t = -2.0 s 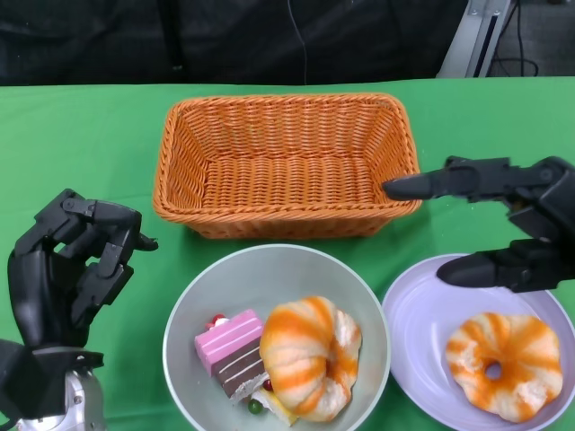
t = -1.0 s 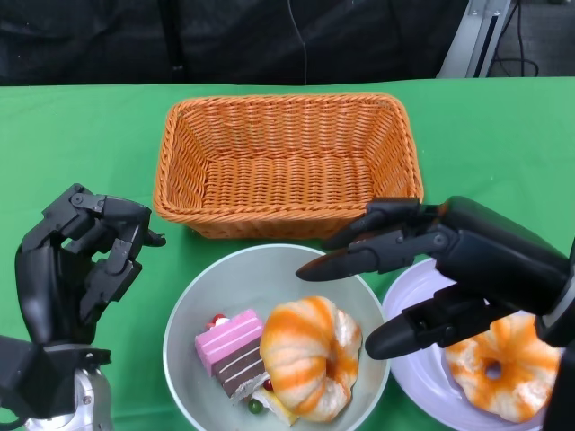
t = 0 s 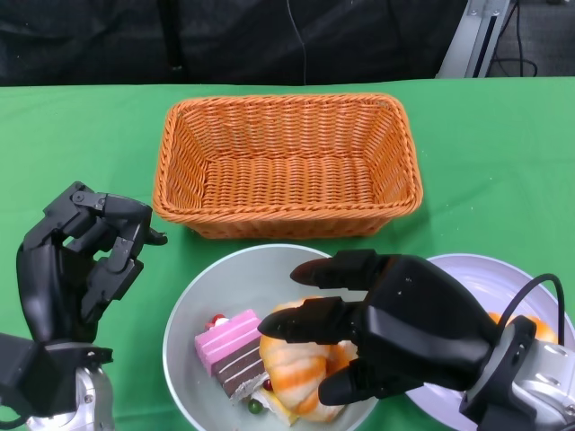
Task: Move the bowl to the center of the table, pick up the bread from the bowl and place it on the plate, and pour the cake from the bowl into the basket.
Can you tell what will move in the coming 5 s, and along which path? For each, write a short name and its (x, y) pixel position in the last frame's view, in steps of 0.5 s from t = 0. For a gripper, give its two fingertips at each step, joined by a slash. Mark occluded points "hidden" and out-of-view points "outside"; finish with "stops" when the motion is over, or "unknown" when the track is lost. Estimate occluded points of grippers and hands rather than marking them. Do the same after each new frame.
orange-striped ring bread: (311, 358) (311, 358) (311, 358) (311, 358) (312, 358) (312, 355) (310, 355) (308, 355) (307, 354) (307, 353) (302, 341)
left black gripper: (142, 224)/(166, 239) (142, 224)/(166, 240) (142, 224)/(166, 241) (145, 228)/(168, 245) (149, 234)/(172, 251) (150, 234)/(172, 251) (150, 234)/(172, 250) (149, 232)/(172, 248) (147, 231)/(170, 247) (146, 233)/(170, 249) (145, 236)/(168, 252)
right black gripper: (319, 394)/(258, 328) (322, 402)/(257, 335) (326, 411)/(256, 343) (327, 414)/(255, 346) (327, 414)/(254, 347) (325, 406)/(253, 339) (322, 407)/(249, 339) (317, 404)/(246, 339) (311, 396)/(249, 347) (308, 393)/(251, 351) (302, 377)/(253, 339)

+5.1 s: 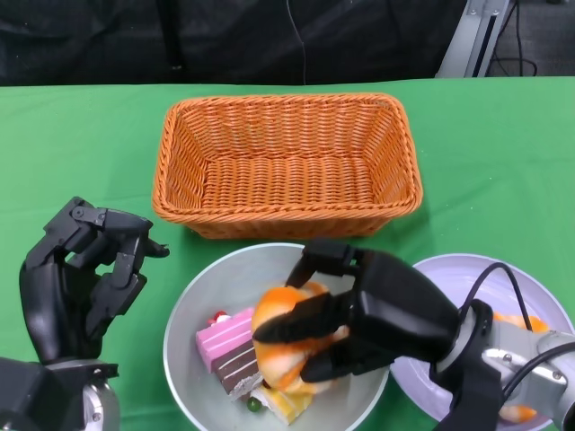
orange-striped ring bread: (301, 338) (332, 275) (405, 224) (473, 239) (492, 294) (488, 319) (482, 331) (475, 332) (460, 312) stops
right black gripper: (301, 374)/(253, 336) (330, 304)/(301, 260) (406, 246)/(392, 194) (473, 248)/(464, 196) (488, 292)/(477, 249) (477, 312)/(460, 274) (464, 321)/(438, 281) (465, 320)/(435, 247) (469, 289)/(449, 201) (513, 211)/(503, 141) (556, 189)/(532, 177)

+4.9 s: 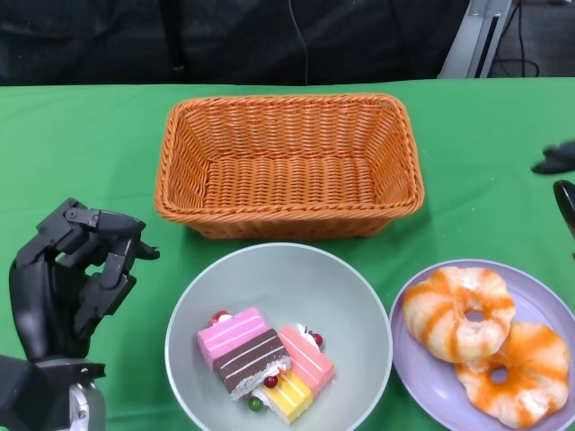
left black gripper: (137, 236)/(159, 254) (149, 247)/(164, 235) (155, 251)/(171, 240) (152, 273)/(164, 241) (149, 296)/(157, 242) (143, 346)/(171, 286) (154, 382)/(198, 332) (146, 414)/(200, 382) (130, 417)/(183, 391) (139, 418)/(193, 392) (138, 414)/(190, 390)
right black gripper: (556, 183)/(532, 169) (557, 213)/(535, 209) (522, 254)/(500, 262) (513, 255)/(492, 264) (503, 256)/(484, 267) (505, 252)/(486, 265) (504, 248)/(485, 262) (503, 245)/(483, 261) (502, 240)/(480, 260) (498, 235)/(475, 260) (496, 236)/(473, 261)

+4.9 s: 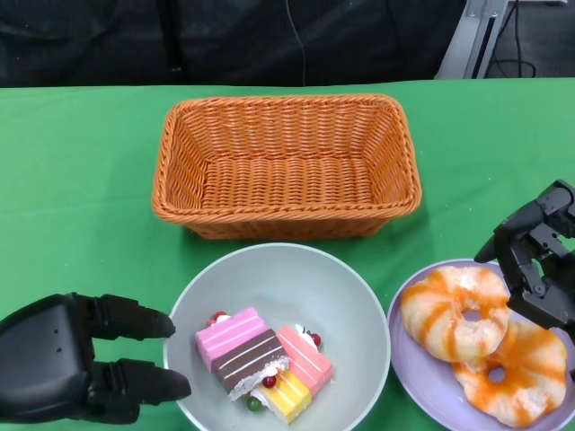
pale green bowl: (278, 346) (269, 343) (265, 341) (260, 338) (262, 338) (264, 339) (262, 339) (258, 337) (259, 338) (266, 341) (273, 344)
salmon cake slice: (305, 359) (301, 356) (299, 352) (298, 349) (299, 350) (302, 351) (301, 350) (298, 349) (299, 350) (303, 353) (307, 357)
left black gripper: (138, 414)/(190, 389) (138, 416)/(190, 393) (147, 419)/(199, 397) (155, 421)/(207, 401) (161, 420)/(212, 402) (166, 418)/(217, 402) (164, 415)/(211, 399) (161, 415)/(205, 402) (166, 417)/(210, 405) (176, 419)/(220, 408) (186, 421)/(231, 409)

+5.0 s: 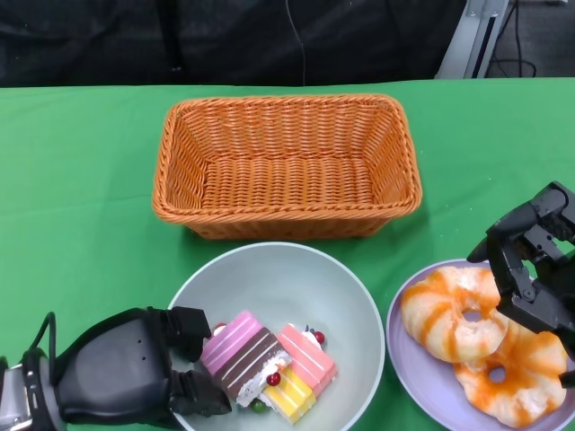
pale green bowl: (273, 344) (278, 347) (281, 336) (283, 314) (285, 292) (286, 274) (295, 268) (310, 189) (316, 146) (318, 120) (318, 107)
pink cake slice: (231, 342) (234, 341) (240, 330) (242, 313) (243, 297) (242, 285) (247, 282) (264, 216) (274, 178) (279, 156) hidden
chocolate cake slice: (252, 365) (256, 366) (262, 353) (266, 332) (270, 311) (271, 295) (279, 291) (295, 217) (303, 174) (308, 148) hidden
yellow cake slice: (287, 395) (288, 398) (295, 384) (301, 362) (308, 339) (313, 323) (322, 320) (340, 238) (347, 189) (349, 160) hidden
salmon cake slice: (307, 357) (311, 362) (317, 349) (321, 326) (325, 303) (329, 284) (339, 280) (355, 205) (360, 161) (362, 136) hidden
left black gripper: (186, 421)/(231, 409) (190, 419)/(234, 405) (198, 407)/(236, 394) (205, 391)/(230, 378) (212, 376)/(225, 362) (217, 368)/(221, 353) (222, 365)/(225, 349) (249, 291)/(248, 262) (264, 246)/(262, 207) (275, 215)/(272, 170) (287, 194)/(278, 147)
right black gripper: (491, 235)/(467, 260) (491, 235)/(468, 260) (492, 233)/(468, 258) (492, 233)/(467, 257) (492, 233)/(467, 257) (491, 233)/(466, 257) (491, 233)/(466, 258) (488, 236)/(463, 262) (482, 241)/(459, 266) (475, 245)/(454, 269) (468, 250)/(449, 273)

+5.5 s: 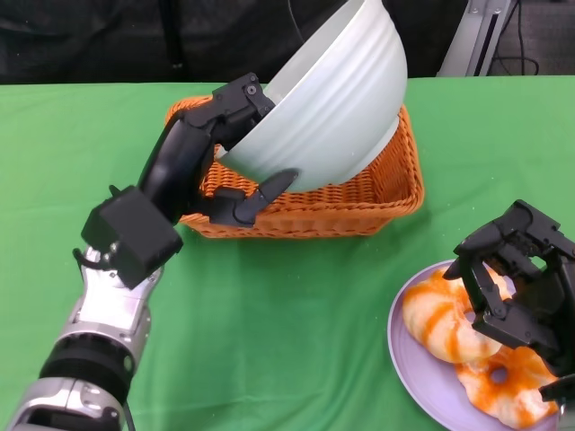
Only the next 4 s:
pale green bowl: (317, 93) (303, 84) (297, 92) (296, 92) (294, 95) (288, 88) (288, 76) (293, 72) (300, 76)
pink cake slice: hidden (228, 139) hidden hidden hidden hidden hidden hidden (228, 191)
left black gripper: (298, 172)/(284, 124) (301, 140)/(279, 97) (294, 135)/(271, 100) (290, 127)/(267, 100) (282, 118)/(260, 101) (281, 102)/(258, 90) (280, 84)/(255, 77) (279, 75)/(254, 73) (278, 73)/(253, 76)
right black gripper: (461, 255)/(444, 277) (459, 256)/(443, 278) (456, 262)/(440, 283) (454, 265)/(438, 284) (451, 268)/(435, 286) (449, 270)/(433, 288) (447, 270)/(430, 288) stops

